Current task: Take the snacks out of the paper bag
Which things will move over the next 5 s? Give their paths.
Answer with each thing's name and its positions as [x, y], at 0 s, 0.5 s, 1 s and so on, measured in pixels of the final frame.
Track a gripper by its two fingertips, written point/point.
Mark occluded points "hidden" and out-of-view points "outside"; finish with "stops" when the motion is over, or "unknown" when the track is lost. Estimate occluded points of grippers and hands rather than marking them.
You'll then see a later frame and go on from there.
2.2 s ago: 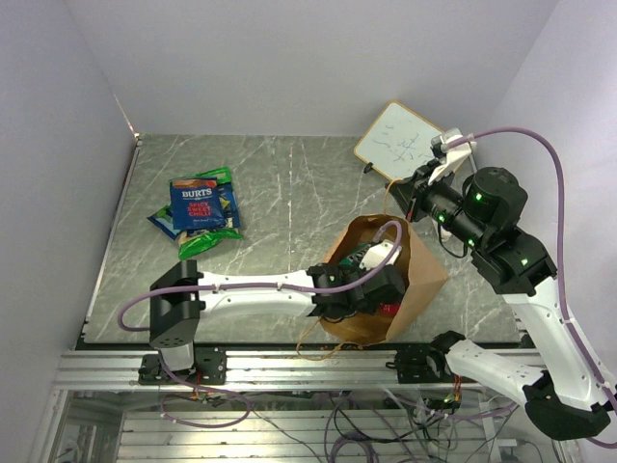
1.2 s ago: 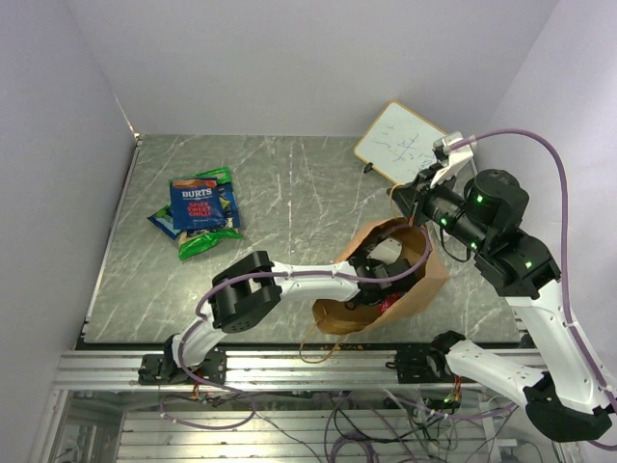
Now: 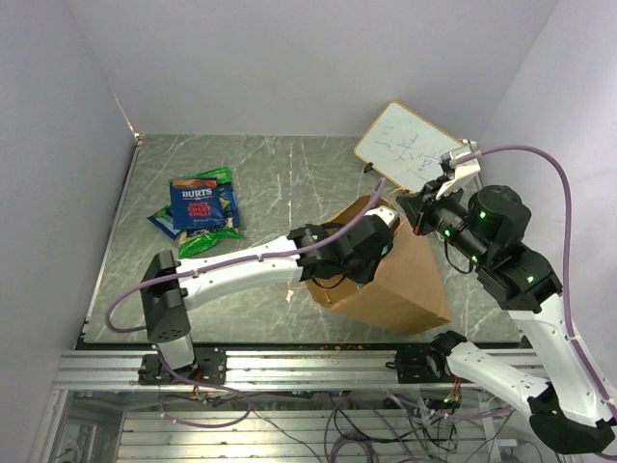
brown paper bag: [384, 271] [386, 270] [388, 266] [390, 263] [393, 261] [389, 263] [388, 265] [386, 264] [387, 263] [381, 254] [355, 223]
teal candy pouch: [371, 266] [365, 264] [350, 243] [311, 199] [253, 180] [202, 193] [201, 205] [198, 209] stops
red snack packet: hidden hidden hidden [389, 287] hidden hidden [389, 287] hidden hidden hidden [337, 245]
robot's left gripper: [369, 273]/[369, 273] [354, 269]/[354, 269] [332, 237]/[332, 237] [286, 194]/[286, 194] [234, 182]/[234, 182] [200, 199]/[200, 199] [198, 219]/[199, 219] [194, 215]/[223, 199] [300, 262]/[320, 258] [316, 242]/[316, 242] [318, 203]/[318, 203]
robot's right gripper: [398, 196]/[398, 196] [417, 203]/[417, 203] [428, 201]/[428, 201] [428, 200]/[428, 200] [410, 195]/[411, 195] [418, 202]/[418, 202] [423, 203]/[423, 203] [420, 201]/[420, 201] [422, 200]/[422, 200] [422, 200]/[423, 200] [402, 159]/[403, 159]

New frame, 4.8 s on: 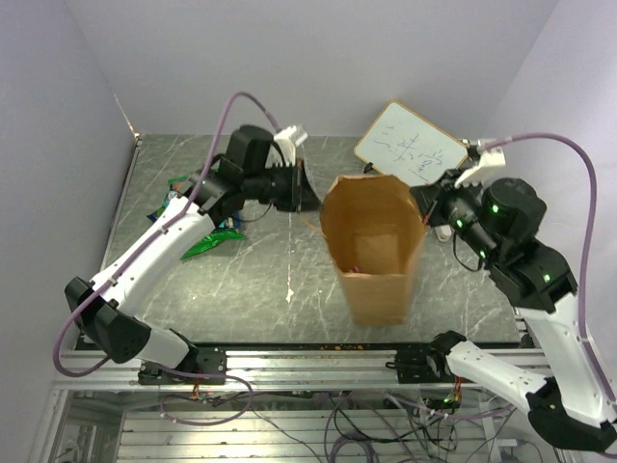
brown paper bag: [374, 246] [341, 205] [368, 244] [363, 281] [361, 280] [362, 277] [363, 276] stops
red snack packet: [356, 274] [328, 226] [372, 276] [369, 283] [371, 278] [374, 276] [377, 276] hidden [377, 261] [365, 280] [338, 271]
blue M&M's packet: hidden [352, 229] hidden hidden hidden hidden hidden hidden [401, 270] stops
robot's left gripper: [323, 208]/[323, 208] [308, 239]/[308, 239] [339, 316]/[339, 316] [317, 335]/[323, 340] [308, 299]/[325, 312] [347, 306]/[351, 310] [348, 288]/[361, 298] [363, 273]/[390, 290] [367, 275]/[372, 278] [362, 281]/[362, 281] [327, 290]/[327, 290]
robot's right gripper: [411, 187]/[411, 187] [395, 144]/[395, 144] [360, 170]/[360, 169] [343, 245]/[343, 244] [343, 221]/[343, 221] [346, 212]/[346, 212] [348, 211]/[348, 211] [350, 211]/[350, 211] [352, 214]/[352, 214] [355, 215]/[355, 215] [357, 211]/[357, 211]

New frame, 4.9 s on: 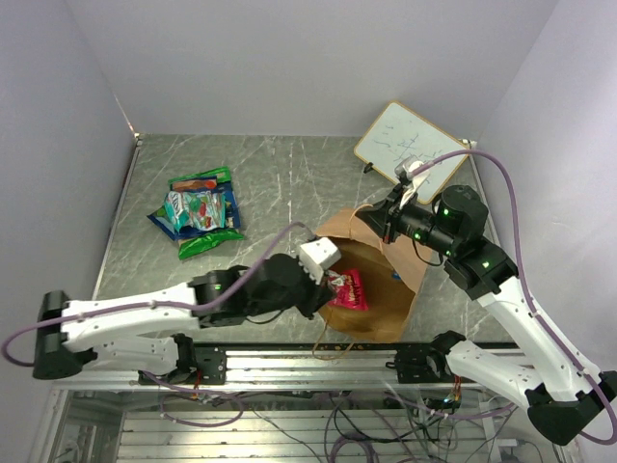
red snack packet: [346, 289] [300, 189] [259, 163] hidden [199, 211] stops
robot's left gripper: [336, 293]/[336, 293] [289, 209]/[289, 209] [257, 164]/[257, 164] [188, 190]/[188, 190] [192, 220]/[192, 220] [187, 227]/[198, 221] [207, 222]/[230, 207] [256, 242]/[277, 239] [318, 268]/[337, 280] [372, 288]/[382, 298] [383, 284]/[403, 301]
robot's right gripper: [356, 212]/[356, 211] [363, 210]/[364, 209] [368, 208]/[369, 208] [373, 210]/[373, 210] [376, 210]/[376, 209] [373, 210]/[373, 210] [374, 211]/[374, 211] [391, 211]/[391, 211] [387, 212]/[387, 212] [385, 208]/[385, 208] [386, 207]/[387, 207]

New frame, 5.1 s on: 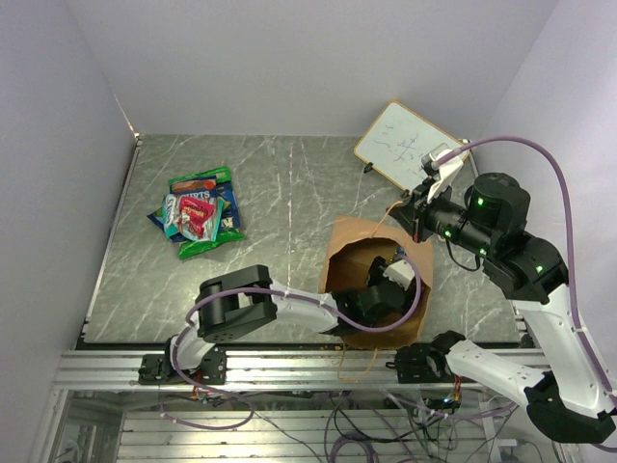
brown paper bag: [377, 283] [381, 278] [373, 272] [360, 264] [365, 268] [367, 258] [367, 241] [370, 240] [370, 244] stops
blue M&M's packet: [402, 258] hidden hidden [387, 274] [370, 262] [338, 218] [257, 148] [200, 183] [193, 184] [191, 186] [188, 188]
robot's left gripper: [390, 272]/[413, 289] [388, 254]/[414, 266] [392, 260]/[398, 263] [383, 274]/[386, 275] [359, 274]/[362, 276] [330, 207]/[333, 209] [248, 149]/[253, 149] [197, 176]/[201, 174] [199, 179]/[202, 177] [189, 188]/[190, 186] [183, 191]/[199, 165]
robot's right gripper: [387, 208]/[387, 208] [384, 211]/[384, 211] [383, 211]/[384, 211] [387, 215]/[387, 215] [391, 214]/[391, 214] [386, 206]/[386, 206] [395, 194]/[395, 194] [400, 199]/[400, 199] [399, 202]/[399, 202] [407, 202]/[407, 202] [405, 199]/[406, 199]

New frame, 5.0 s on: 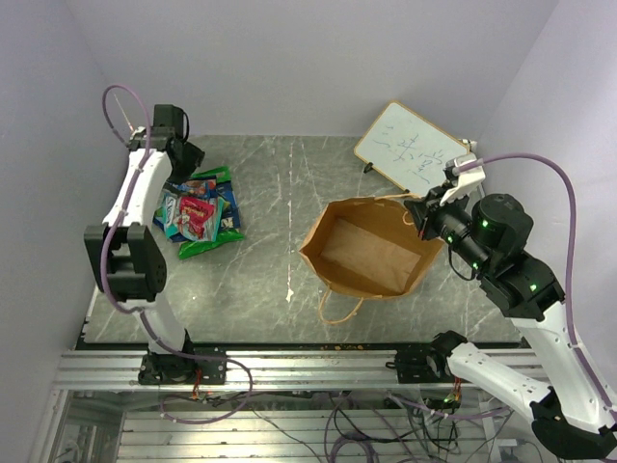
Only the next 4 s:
brown paper bag: [370, 248] [384, 242] [419, 226] [445, 230] [473, 255] [481, 257] stops
robot's left gripper: [183, 193]/[199, 168] [244, 207]/[271, 187] [234, 206]/[267, 194] [244, 203]/[278, 195] [254, 200]/[288, 192] [264, 190]/[298, 182] [242, 157]/[275, 142] [166, 91]/[209, 79] [118, 111]/[163, 96]
robot's right gripper: [406, 200]/[406, 200] [425, 171]/[425, 171] [460, 209]/[460, 209] [496, 233]/[496, 233] [527, 246]/[527, 246] [538, 252]/[552, 265] [555, 213]/[593, 242] [561, 127]/[598, 145] [450, 103]/[489, 117]

